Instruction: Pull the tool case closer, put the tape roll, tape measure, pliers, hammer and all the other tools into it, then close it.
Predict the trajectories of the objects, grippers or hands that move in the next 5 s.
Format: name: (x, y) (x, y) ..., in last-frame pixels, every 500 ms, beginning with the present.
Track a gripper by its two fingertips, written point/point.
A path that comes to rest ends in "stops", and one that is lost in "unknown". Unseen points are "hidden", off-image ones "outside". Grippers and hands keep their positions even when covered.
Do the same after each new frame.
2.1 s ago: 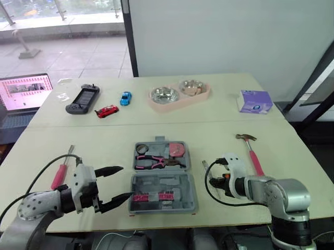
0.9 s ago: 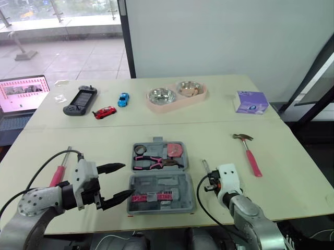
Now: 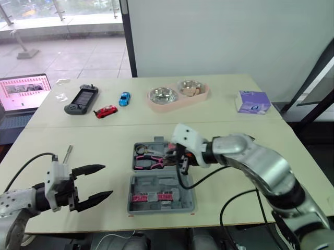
clear voltage tester screwdriver: (162, 155) (157, 171) (154, 176) stops
left gripper: (105, 166)/(113, 191) (105, 171)/(110, 198) (106, 171)/(111, 199) (106, 171)/(112, 198) (106, 171)/(111, 198) (107, 168)/(114, 195) (111, 166)/(118, 192) (110, 167)/(117, 193) (108, 170)/(114, 196) (108, 169)/(114, 196) (47, 176)/(63, 193)
right gripper: (163, 158)/(164, 154) (158, 173)/(159, 169) (155, 178)/(156, 174) (155, 179)/(156, 175) (155, 181)/(156, 177) (153, 181)/(154, 178) (149, 183)/(151, 175) (150, 182)/(152, 175) (152, 180)/(153, 177) (145, 162)/(146, 158) (213, 164)/(211, 151)

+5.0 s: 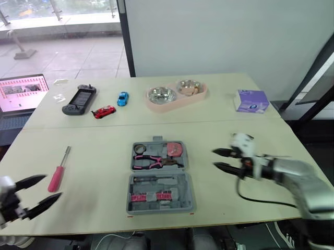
pink-handled hammer: (250, 154) (250, 154) (250, 154) (252, 154) (249, 155) (247, 155) (233, 171) (226, 175) (224, 175) (222, 176) (217, 183)
left gripper: (47, 176)/(63, 193) (0, 192)/(2, 208) (32, 183)/(52, 196) (116, 167)/(126, 193) (125, 168)/(135, 197) (134, 169)/(144, 200) (134, 168)/(144, 199) (133, 165)/(143, 194) (132, 164)/(143, 192) (131, 163)/(142, 190) (129, 161)/(140, 188)
right gripper: (213, 164)/(211, 151) (270, 174)/(289, 166) (254, 172)/(272, 162) (238, 144)/(254, 136) (239, 148)/(251, 142) (241, 151)/(248, 148) (228, 169)/(234, 167) (217, 168)/(230, 166) (216, 162)/(225, 160) (214, 165)/(220, 163) (208, 170)/(215, 167)

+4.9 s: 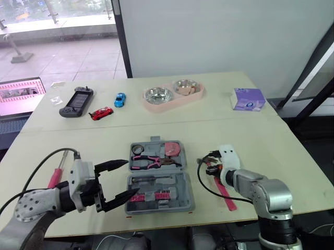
pink-handled hammer: (219, 182) (213, 185) (208, 186) (207, 185) (209, 185) (211, 178) (211, 165) (206, 160) (203, 170) stops
left gripper: (129, 161)/(140, 188) (128, 162)/(138, 189) (127, 160)/(137, 188) (125, 158)/(135, 185) (124, 159)/(135, 186) (123, 158)/(134, 184) (124, 158)/(135, 185) (125, 160)/(135, 186) (125, 159)/(136, 185) (126, 156)/(136, 182) (126, 156)/(135, 182)
right gripper: (209, 170)/(215, 167) (204, 170)/(215, 168) (200, 163)/(215, 165) (199, 154)/(214, 160) (204, 164)/(212, 165) (211, 164)/(217, 164) (212, 165)/(217, 163) (206, 171)/(210, 168) (200, 179)/(206, 176) (201, 183)/(212, 179) (201, 182)/(213, 178)

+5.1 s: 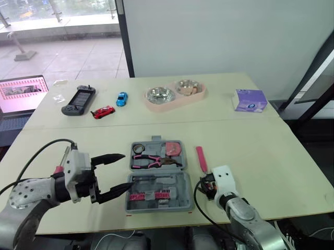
pink-handled hammer: (205, 171) (204, 172) (208, 167) (159, 160) (162, 182) (160, 184) (157, 186) (154, 186) stops
left gripper: (126, 156)/(135, 182) (125, 156)/(135, 182) (126, 153)/(136, 180) (101, 169)/(110, 195) (97, 183)/(100, 212) (99, 182)/(103, 211) (101, 182)/(105, 211) stops
right gripper: (201, 181)/(212, 178) (204, 179)/(210, 176) (208, 174)/(213, 171) (168, 163)/(170, 159) (169, 183)/(170, 179) (166, 185)/(167, 181) (162, 187)/(163, 182) (159, 188)/(160, 183) (158, 190)/(160, 183) stops

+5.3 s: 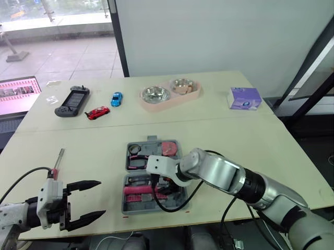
pink-handled hammer: (154, 189) (154, 186) (153, 182) (154, 184) (155, 186) (154, 184) (153, 184) (153, 185) (152, 186) stops
right gripper: (158, 192)/(161, 182) (159, 189)/(160, 184) (160, 184)/(161, 180) (160, 186)/(160, 181) (159, 188)/(160, 183) (158, 186)/(159, 181) (157, 185)/(158, 181) (157, 186)/(157, 182) (156, 188)/(157, 182) (153, 185)/(155, 177) (147, 184)/(149, 179)

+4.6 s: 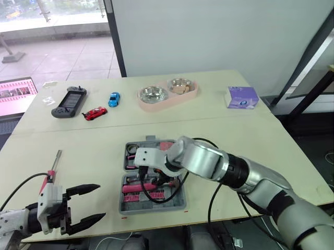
pink-handled hammer: (151, 187) (151, 187) (151, 187) (152, 188) (154, 188) (156, 188) stops
pink-handled screwdriver: (50, 174) (50, 175) (50, 175) (52, 175) (55, 175) (57, 173) (57, 172) (59, 171) (59, 171) (58, 171) (62, 169)
left gripper: (101, 186)/(106, 213) (101, 182)/(106, 209) (101, 182)/(105, 209) (97, 178)/(103, 204) (93, 175)/(101, 199) (24, 186)/(42, 201) (4, 197)/(25, 209) (39, 184)/(61, 185) (57, 174)/(78, 171) (55, 172)/(74, 169) (58, 169)/(67, 168)
right gripper: (152, 183)/(154, 176) (145, 184)/(147, 180) (147, 186)/(149, 182) (151, 176)/(153, 173) (155, 166)/(157, 163) (229, 180)/(241, 170) (254, 187)/(271, 176) (203, 175)/(213, 157) (173, 171)/(179, 148) (167, 175)/(172, 150) (162, 177)/(167, 151)

